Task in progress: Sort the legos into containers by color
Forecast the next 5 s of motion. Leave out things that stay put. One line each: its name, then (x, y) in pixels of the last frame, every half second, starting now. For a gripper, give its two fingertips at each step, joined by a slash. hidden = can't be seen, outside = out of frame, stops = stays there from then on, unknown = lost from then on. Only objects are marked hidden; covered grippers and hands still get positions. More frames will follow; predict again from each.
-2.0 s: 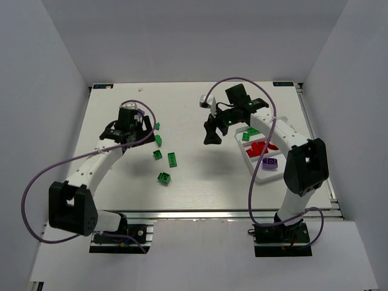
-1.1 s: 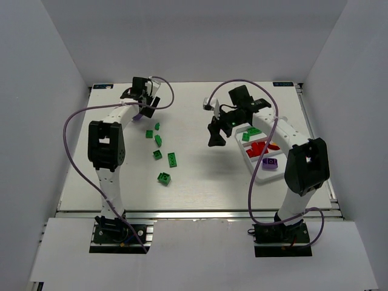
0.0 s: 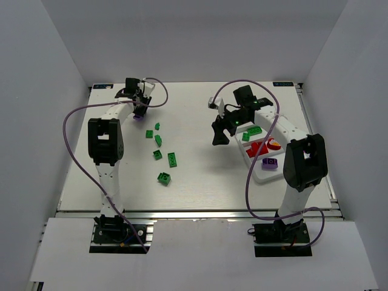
light purple scalloped lego: (139, 115) (149, 109) (183, 104) (199, 108) (199, 112) (201, 112) (201, 112) (202, 113) (203, 111) (216, 117) (234, 139)
light purple rounded lego brick: (138, 116) (151, 110) (185, 104) (201, 108) (201, 112) (203, 112) (204, 113) (208, 116) (229, 126) hidden hidden
robot's left gripper: (137, 111)/(143, 114) (148, 106)/(154, 107) (189, 108)/(191, 106) (197, 105)/(198, 103) (198, 111)/(199, 109) (199, 111)/(200, 109) (200, 111)/(201, 110) (201, 112)/(202, 111) (204, 113)/(205, 112) (218, 122)/(220, 121) (235, 143)/(238, 143)
robot's right gripper: (213, 143)/(218, 131) (211, 142)/(217, 130) (202, 123)/(208, 121) (201, 123)/(207, 124) (201, 121)/(204, 122) (200, 119)/(203, 120) (199, 118)/(201, 120) (199, 118)/(200, 119) (223, 127)/(224, 126) (264, 149)/(270, 147) (280, 157)/(287, 155)

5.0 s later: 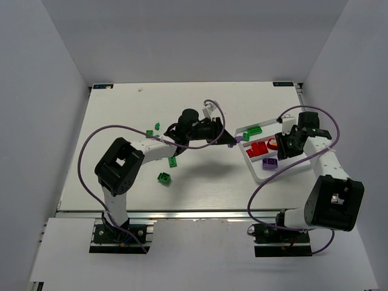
light purple scalloped lego: (235, 141) (246, 153) (257, 160) (260, 167) (261, 170) (261, 170) (261, 170) hidden hidden (261, 170) (261, 170)
robot's left gripper: (233, 141)/(236, 141) (244, 152)/(248, 152) (256, 160)/(260, 160) (261, 165)/(265, 165) (259, 162)/(269, 163) (230, 131)/(244, 133) (160, 136)/(178, 132) (125, 147)/(141, 137) (114, 153)/(131, 141) (112, 155)/(129, 143) (112, 155)/(128, 143)
robot's right gripper: (279, 156)/(286, 155) (275, 158)/(292, 154) (277, 144)/(291, 138) (275, 143)/(288, 137) (274, 143)/(286, 137) (270, 141)/(279, 128) (219, 157)/(217, 146) (174, 182)/(175, 165) (159, 186)/(166, 170) (160, 181)/(168, 167) (161, 181)/(168, 169)

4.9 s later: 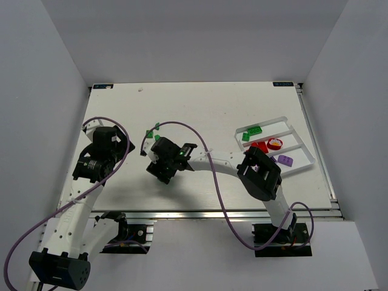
green square lego brick: hidden hidden (162, 179) (188, 143) (200, 130) (206, 124) (206, 123) (207, 124) (207, 125) (207, 127) (213, 126)
green sloped lego brick: hidden (164, 179) (162, 181) (185, 144) (197, 132) (202, 124) (202, 123) (203, 124) (203, 125) stops
robot's left gripper: (112, 155)/(128, 143) (112, 155)/(128, 143) (114, 155)/(130, 142) (141, 141)/(152, 132) (175, 128)/(181, 126) (184, 124)/(189, 126) (186, 125)/(191, 127) (192, 127)/(197, 129) (199, 130)/(204, 132) (202, 130)/(204, 131) (204, 132)/(206, 133)
robot's right gripper: (161, 180)/(168, 168) (162, 181)/(167, 172) (161, 181)/(163, 175) (187, 139)/(189, 134) (200, 131)/(200, 129) (205, 120)/(205, 119) (206, 120)/(206, 119) (207, 120)/(206, 119) (206, 125)/(206, 124) (206, 125)/(205, 124) (210, 126)/(209, 125)

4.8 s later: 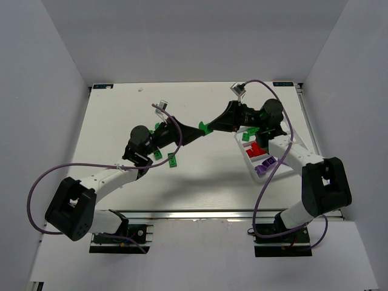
green square lego brick: (208, 128) (224, 121) (237, 114) (255, 119) (267, 125) (269, 128) (271, 128) (271, 129) (271, 129) hidden (271, 129)
green sloped lego brick: (203, 128) (204, 130) (205, 129) (203, 130) (206, 132) (225, 129) (243, 130) (252, 132) (259, 133) (261, 134) hidden
robot's left gripper: (203, 131)/(205, 132) (203, 132)/(205, 133) (203, 132)/(206, 133) (202, 133)/(205, 133) (203, 136)/(206, 136) (227, 131)/(231, 131) (241, 132)/(247, 133) (247, 129)/(253, 130) (245, 130)/(256, 133) (224, 117)/(228, 117) (156, 135)/(174, 129)
robot's right gripper: (207, 125)/(206, 125) (223, 118)/(223, 118) (234, 114)/(235, 113) (259, 114)/(264, 112) (264, 124)/(270, 122) (261, 126)/(275, 122) (276, 117)/(276, 117) (270, 126)/(270, 126) (269, 128)/(270, 127) (262, 130)/(266, 125) (201, 151)/(205, 142)

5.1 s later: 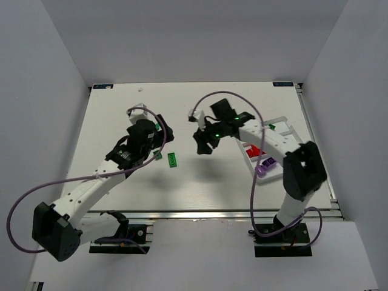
long flat green lego: (172, 159) (172, 159) (172, 159) (172, 159) (203, 145) (238, 130) (253, 127) (252, 132) stops
robot's left gripper: (153, 137)/(171, 129) (121, 148)/(138, 135) (120, 152)/(137, 139) (119, 153)/(136, 139) (129, 153)/(146, 140) (141, 150)/(158, 139) (144, 151)/(161, 140) (145, 153)/(162, 143) (149, 155)/(162, 149) (150, 156)/(164, 151) (154, 156)/(161, 154)
robot's right gripper: (197, 153)/(202, 144) (163, 165)/(175, 154) (165, 166)/(177, 156) (169, 162)/(174, 158) (184, 149)/(188, 145) (240, 125)/(244, 120) (253, 132)/(256, 128) (251, 132)/(256, 125) (242, 124)/(248, 116) (238, 135)/(242, 130) (238, 134)/(242, 128)

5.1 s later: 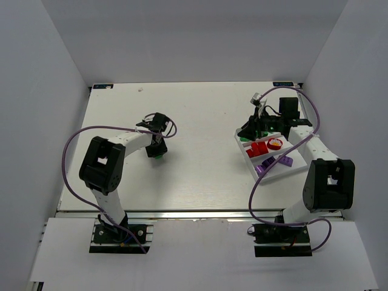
green square lego brick: (158, 155) (166, 150) hidden (249, 130) (254, 130) (255, 130) hidden hidden hidden (256, 130) (256, 130)
green rounded lego piece: hidden hidden hidden hidden hidden hidden (158, 141) (158, 141) (162, 139) (183, 129) (227, 134)
robot's left gripper: (154, 156)/(161, 154) (176, 147)/(182, 146) (233, 125)/(239, 124) (247, 130)/(252, 129) (246, 129)/(255, 127) (197, 119)/(207, 116) (151, 135)/(167, 129) (152, 143)/(164, 139) (158, 141)/(163, 139) (188, 126)/(192, 125) (242, 135)/(246, 134)
robot's right gripper: (238, 134)/(242, 128) (242, 128)/(242, 128) (254, 119)/(254, 119) (255, 119)/(255, 119) (255, 119)/(255, 119) (250, 126)/(255, 121) (238, 138)/(243, 131) (237, 139)/(242, 132) (238, 139)/(243, 133) (231, 132)/(236, 127) (253, 108)/(258, 105)

